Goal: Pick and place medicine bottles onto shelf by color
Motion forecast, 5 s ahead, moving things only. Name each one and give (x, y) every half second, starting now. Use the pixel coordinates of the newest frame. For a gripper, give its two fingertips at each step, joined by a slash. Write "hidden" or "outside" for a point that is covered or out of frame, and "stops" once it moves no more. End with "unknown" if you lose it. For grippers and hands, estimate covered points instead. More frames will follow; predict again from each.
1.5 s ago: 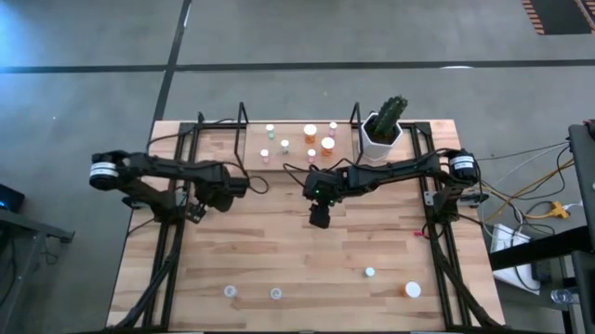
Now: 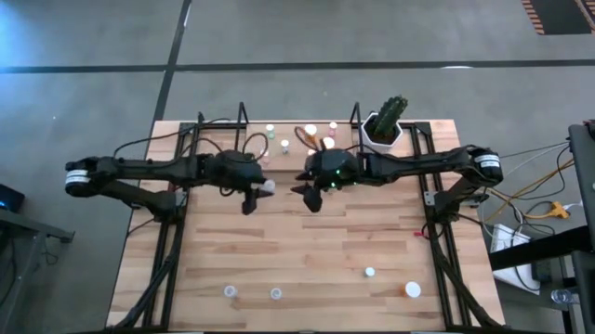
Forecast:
translucent blue medicine bottle: (268, 187) (272, 182) (277, 177) hidden hidden hidden hidden hidden hidden hidden hidden
robot's left gripper: (272, 184)/(273, 192) (285, 173)/(287, 181) (285, 171)/(287, 179) (284, 168)/(287, 181) (252, 159)/(261, 177) (241, 152)/(253, 169) (241, 152)/(253, 169) (242, 152)/(254, 169) (242, 152)/(254, 170) (242, 155)/(254, 172) (223, 173)/(231, 191)
robot's right gripper: (292, 188)/(295, 179) (279, 174)/(285, 163) (277, 175)/(282, 167) (283, 178)/(286, 173) (287, 154)/(290, 149) (285, 148)/(288, 143) (294, 142)/(297, 137) (292, 146)/(295, 139) (290, 147)/(295, 137) (291, 140)/(295, 129) (286, 137)/(288, 124)

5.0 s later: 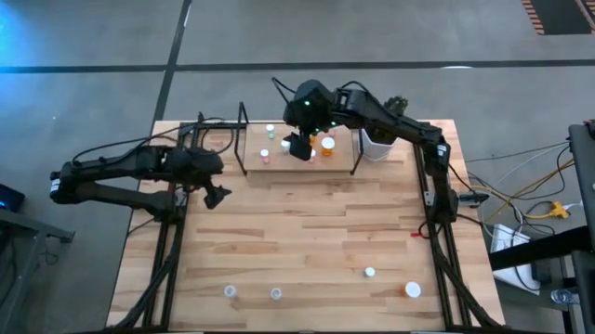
robot's left gripper: (223, 173)/(231, 191) (228, 189)/(233, 205) (235, 215)/(235, 235) (218, 265)/(208, 284) (234, 283)/(227, 302) (235, 286)/(231, 301) (229, 282)/(227, 290) (263, 182)/(265, 189) (264, 126)/(268, 130) (265, 132)/(269, 137) (266, 132)/(271, 137)
robot's right gripper: (286, 137)/(288, 124) (285, 174)/(287, 160) (294, 217)/(297, 203) (304, 227)/(309, 214) (307, 227)/(311, 213) (306, 226)/(310, 212) (321, 228)/(326, 214) (339, 222)/(345, 209) (345, 209)/(353, 198) stops

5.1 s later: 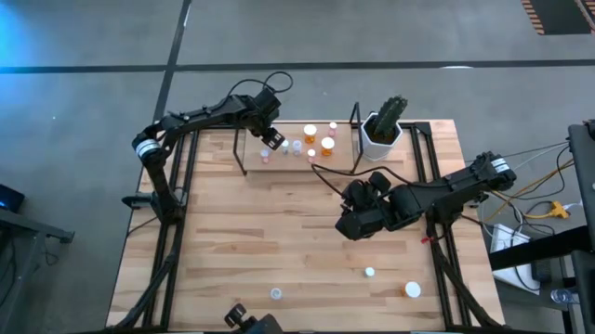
robot's left gripper: (266, 132)/(272, 137) (268, 134)/(274, 139) (267, 133)/(274, 140) (262, 123)/(269, 131) (261, 155)/(263, 167) (253, 192)/(253, 204) (249, 198)/(250, 210) (241, 204)/(242, 216) (229, 217)/(232, 227) (236, 212)/(241, 220) (242, 210)/(248, 217)
robot's right gripper: (341, 206)/(350, 194) (341, 205)/(349, 193) (340, 205)/(348, 194) (349, 236)/(354, 222) (370, 278)/(371, 263) (369, 281)/(371, 268) (368, 280)/(370, 270) (346, 271)/(347, 265) (283, 168)/(286, 164) (309, 120)/(313, 117) (323, 127)/(326, 124)

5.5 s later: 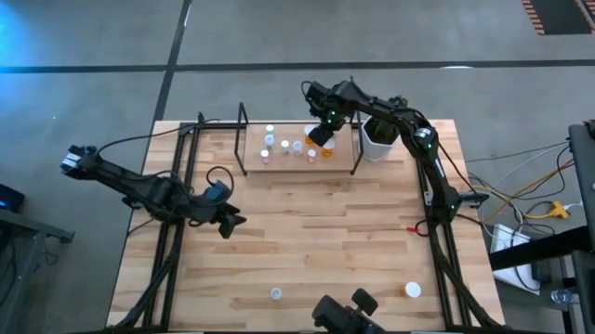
orange medicine bottle with white cap: (411, 289) (411, 289) (411, 289) (411, 289) (411, 289) (413, 289) (415, 289) (403, 281) (362, 235) (330, 187) (318, 164)
robot's right gripper: (326, 134)/(329, 130) (324, 137)/(329, 130) (319, 130)/(326, 122) (325, 202)/(328, 192) (394, 281)/(403, 266) (408, 295)/(421, 276) (415, 302)/(425, 283) (406, 296)/(412, 287) (353, 249)/(363, 243) (323, 190)/(330, 182) (315, 166)/(321, 158)

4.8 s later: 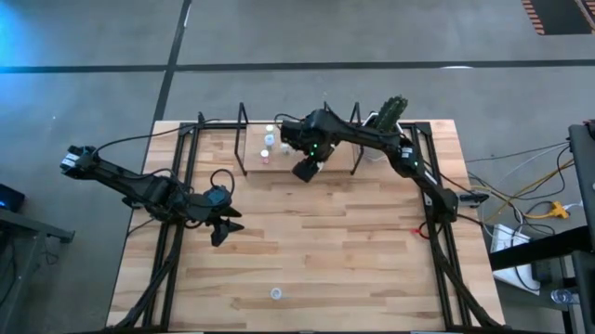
orange medicine bottle with white cap: (316, 164) (321, 164) (337, 161) (340, 157) hidden hidden hidden (340, 157) stops
robot's left gripper: (242, 217)/(244, 227) (242, 217)/(244, 227) (242, 215)/(244, 225) (242, 215)/(244, 225) (242, 215)/(244, 225) (242, 215)/(244, 225) (244, 215)/(246, 225) (256, 224)/(256, 234) (246, 246)/(245, 258) (249, 284)/(245, 296) (267, 296)/(257, 313)
robot's right gripper: (313, 170)/(319, 162) (318, 170)/(324, 162) (333, 166)/(340, 158) (338, 162)/(345, 154) (334, 161)/(344, 150) (323, 149)/(334, 138) (290, 225)/(297, 212) (318, 271)/(323, 256) (329, 288)/(332, 274) (332, 280)/(336, 266) (333, 279)/(338, 266)

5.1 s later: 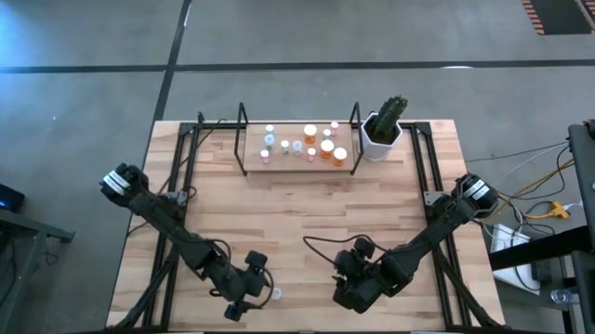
translucent blue medicine bottle: (276, 294) (276, 294) (276, 294) (271, 291) (284, 193) (292, 121) (291, 124) (289, 127) stops
robot's left gripper: (270, 291)/(262, 310) (278, 286)/(272, 305) (279, 289)/(276, 301) (278, 290)/(276, 299) (286, 191)/(288, 199) (291, 118)/(295, 122) (288, 118)/(292, 122) (288, 123)/(292, 128) (284, 120)/(292, 128) (279, 104)/(288, 117) (264, 128)/(268, 144)
robot's right gripper: (333, 279)/(338, 266) (333, 279)/(338, 266) (333, 280)/(339, 267) (333, 280)/(339, 267) (329, 269)/(336, 257) (319, 245)/(328, 235) (316, 232)/(326, 224) (317, 228)/(327, 220) (317, 228)/(327, 220) (321, 221)/(327, 210) (348, 211)/(348, 209)

